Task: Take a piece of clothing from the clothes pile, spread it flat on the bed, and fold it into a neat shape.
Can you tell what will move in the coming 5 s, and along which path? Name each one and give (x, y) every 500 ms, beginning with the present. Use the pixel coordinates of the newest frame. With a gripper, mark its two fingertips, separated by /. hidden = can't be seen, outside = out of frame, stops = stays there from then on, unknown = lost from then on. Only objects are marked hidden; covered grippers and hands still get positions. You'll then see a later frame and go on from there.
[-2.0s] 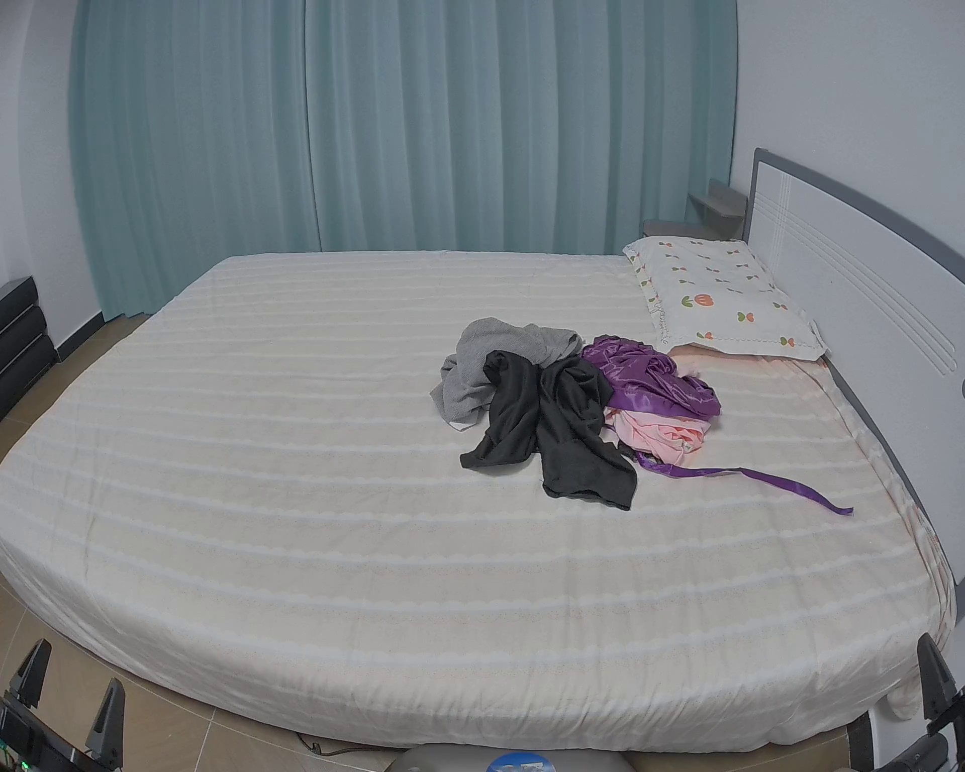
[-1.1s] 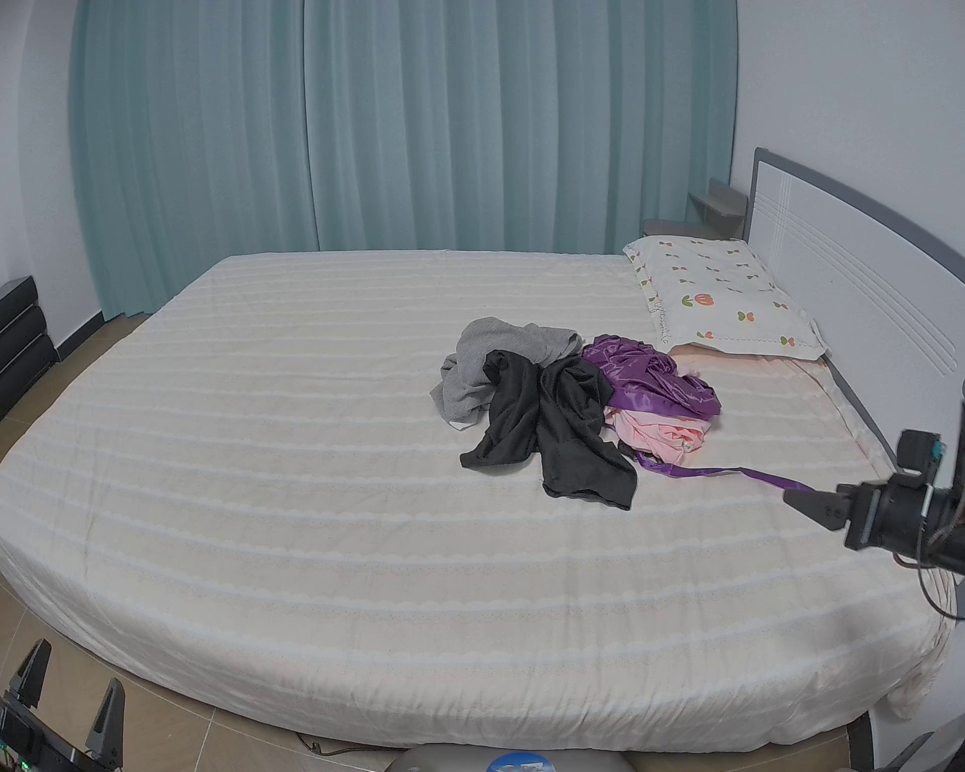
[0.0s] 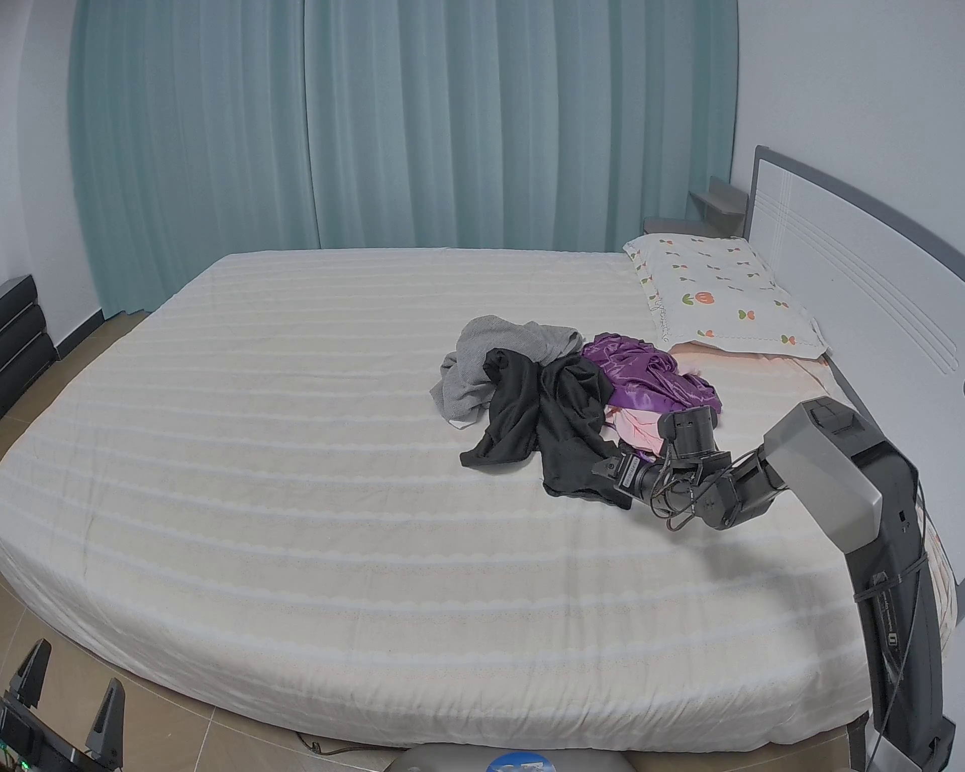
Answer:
black T-shirt: (553, 425) (553, 425) (552, 425) (553, 431) (568, 448) (589, 460) (600, 458) stops
robot's left gripper: (49, 643)/(117, 682) (49, 643)/(117, 682) (49, 643)/(117, 682) (49, 643)/(117, 682) (49, 643)/(117, 682) (48, 642)/(119, 683) (55, 600)/(118, 645) (165, 568)/(233, 604) (292, 564)/(363, 588) (414, 548)/(481, 568) (456, 527)/(519, 542)
robot's right gripper: (597, 470)/(644, 495) (588, 464)/(634, 488) (603, 482)/(606, 483) (603, 498)/(605, 501) (623, 436)/(626, 439) (641, 326)/(642, 331) (651, 306)/(651, 310) (647, 301)/(648, 305) (642, 293)/(643, 297) (633, 277)/(634, 282) (653, 249)/(653, 254)

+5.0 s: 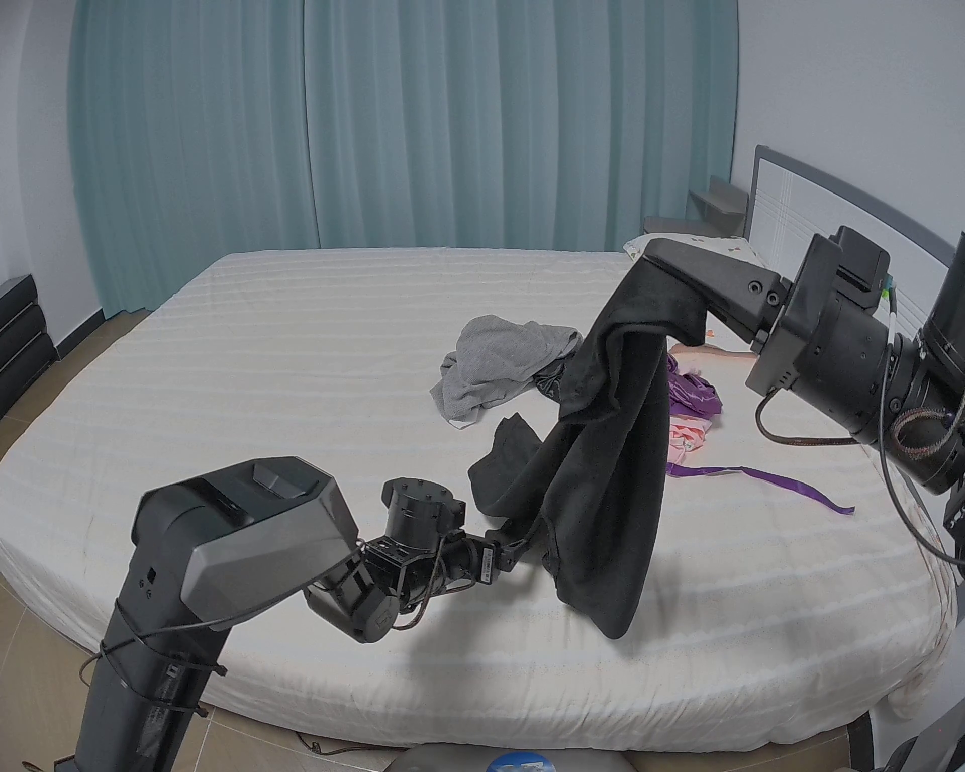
black T-shirt: (599, 451) (600, 450) (607, 449) (605, 432) (591, 406) (581, 397) (580, 394) (570, 375) (593, 392) (598, 426) (578, 452)
robot's left gripper: (456, 527)/(519, 542) (507, 529)/(539, 533) (503, 543)/(507, 543) (492, 535)/(504, 536) (476, 542)/(540, 546) (481, 545)/(544, 548) (480, 550)/(544, 553) (497, 523)/(559, 524) (513, 518)/(517, 518) (467, 482)/(471, 482) (409, 372)/(413, 369)
robot's right gripper: (653, 249)/(653, 254) (661, 235)/(662, 240) (680, 244)/(681, 249) (660, 214)/(661, 219) (627, 171)/(628, 177) (616, 155)/(617, 161) (615, 166)/(616, 171) (595, 124)/(596, 131) (641, 132)/(642, 138) (668, 226)/(670, 230) (690, 181)/(691, 185)

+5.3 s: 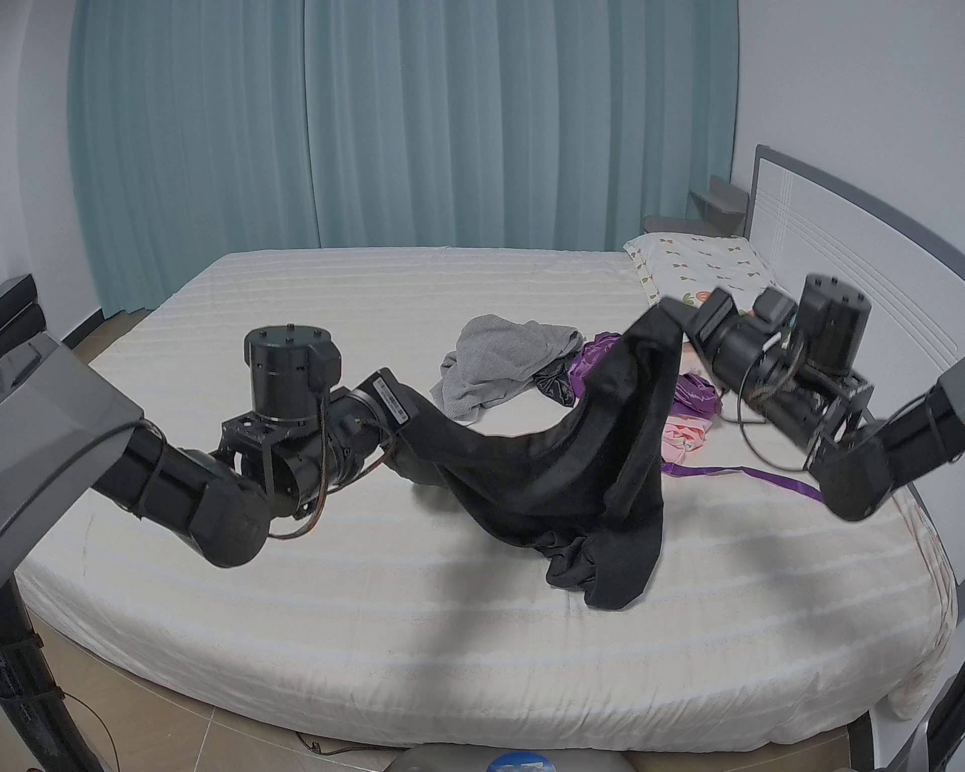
black T-shirt: (565, 467) (555, 482) (545, 497) (535, 511) (545, 513) (555, 516) (567, 519) (576, 521) (574, 526) (566, 532) (573, 522)
robot's left gripper: (399, 401)/(403, 398) (397, 504)/(401, 501) (382, 524)/(386, 522) (375, 513)/(378, 510) (371, 498)/(374, 495) (371, 493)/(374, 490) (370, 488)/(373, 485) (367, 485)/(371, 482) (365, 485)/(368, 482) (351, 499)/(354, 496) (317, 497)/(321, 494)
robot's right gripper: (663, 309)/(666, 313) (654, 458)/(657, 461) (667, 455)/(669, 457) (673, 449)/(675, 451) (684, 445)/(686, 447) (693, 432)/(695, 435) (694, 427)/(696, 429) (704, 423)/(706, 426) (701, 427)/(703, 430) (702, 458)/(704, 461) (751, 405)/(753, 407)

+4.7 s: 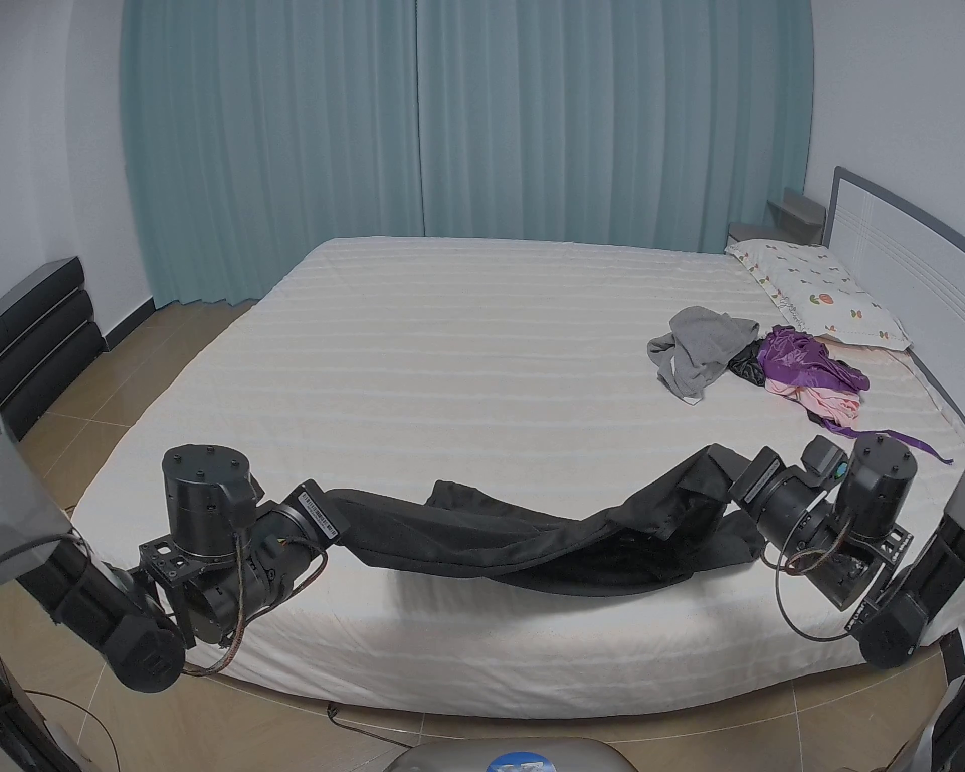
black T-shirt: (561, 535) (581, 513) (571, 501) (562, 490) (543, 513) (531, 546) stops
robot's left gripper: (339, 503)/(342, 501) (300, 470)/(304, 467) (289, 325)/(293, 321) (326, 331)/(329, 328) (365, 399)/(368, 397) (366, 463)/(406, 427) (337, 447)/(379, 403) (327, 480)/(369, 438) (316, 506)/(359, 462) (293, 547)/(337, 500) (284, 588)/(326, 541)
robot's right gripper: (715, 451)/(717, 454) (777, 346)/(778, 349) (816, 169)/(817, 173) (737, 210)/(739, 213) (680, 298)/(683, 300) (633, 368)/(676, 398) (655, 378)/(696, 412) (649, 423)/(690, 456) (655, 448)/(692, 485) (682, 483)/(718, 524) (708, 517)/(740, 558)

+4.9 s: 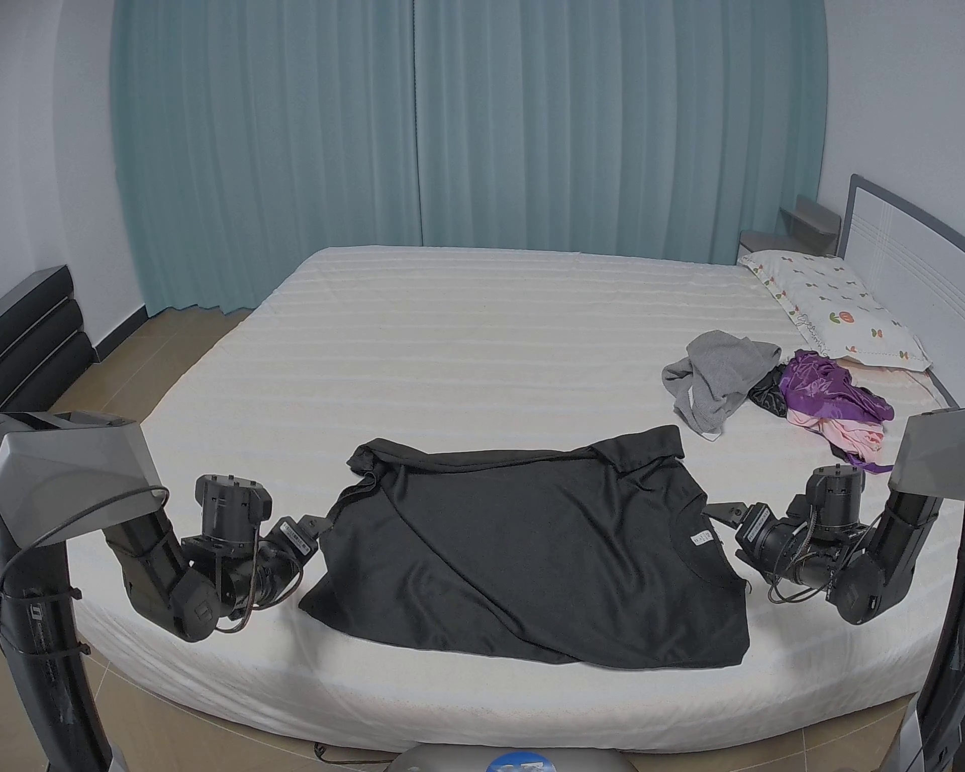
black T-shirt: (528, 553) (528, 546) (528, 538) (528, 534) (528, 534) (528, 534) (528, 534) (526, 533) (523, 521) (517, 511) (517, 511)
robot's left gripper: (285, 573)/(326, 525) (289, 603)/(332, 558) (296, 597)/(341, 553) (297, 586)/(345, 547) (320, 581)/(323, 579) (302, 595)/(305, 592) (293, 585)/(296, 582) (293, 582)/(296, 580) (282, 561)/(284, 559) stops
robot's right gripper: (707, 511)/(739, 552) (708, 527)/(740, 567) (705, 527)/(737, 567) (702, 525)/(735, 564) (702, 527)/(735, 566) (704, 538)/(742, 571) (699, 571)/(742, 596) (704, 589)/(725, 600) (711, 514)/(714, 516) (687, 471)/(696, 479) (671, 484)/(708, 517)

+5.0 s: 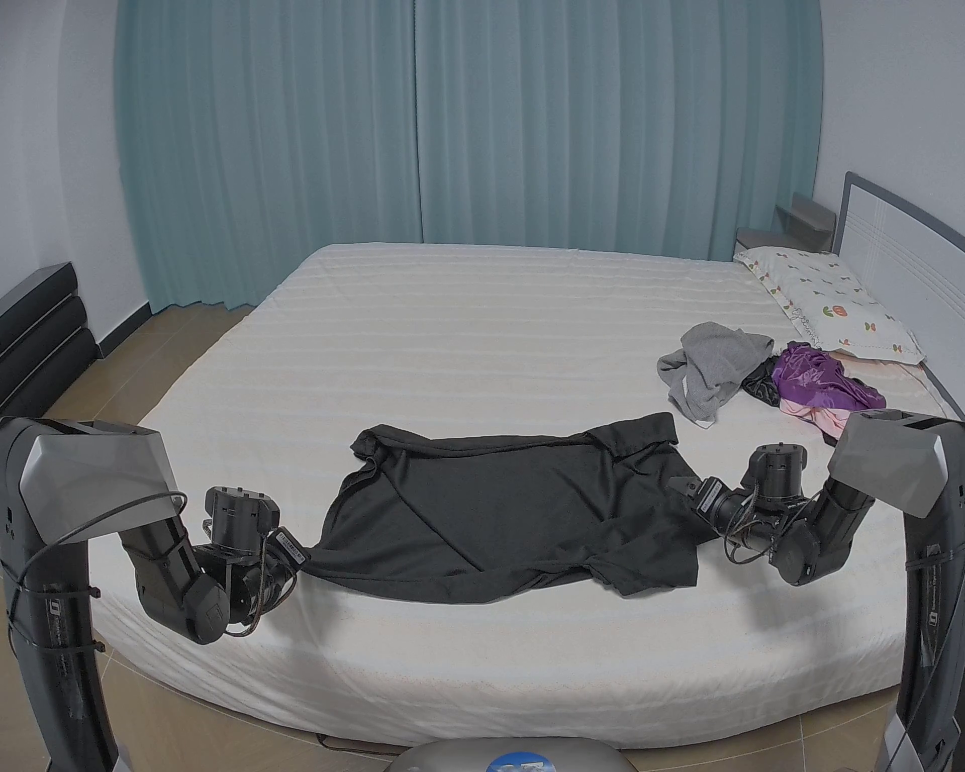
black T-shirt: (517, 511) (517, 511) (517, 511) (520, 525) (523, 539) (527, 552) (528, 558) stops
robot's left gripper: (286, 559)/(288, 557) (285, 562)/(288, 560) (285, 564)/(288, 562) (277, 577)/(280, 574) (270, 618)/(274, 616) (273, 643)/(277, 642) (275, 644)/(279, 643) (274, 646)/(278, 645) (270, 659)/(274, 658) (273, 656)/(278, 655) (248, 645)/(312, 625)
robot's right gripper: (671, 484)/(708, 517) (659, 541)/(701, 564) (677, 562)/(683, 565) (717, 589)/(719, 591) (740, 630)/(743, 630) (740, 659)/(743, 660) (715, 628)/(761, 634) (735, 625)/(742, 627) (760, 623)/(762, 623) (761, 626)/(763, 627) (741, 603)/(783, 619)

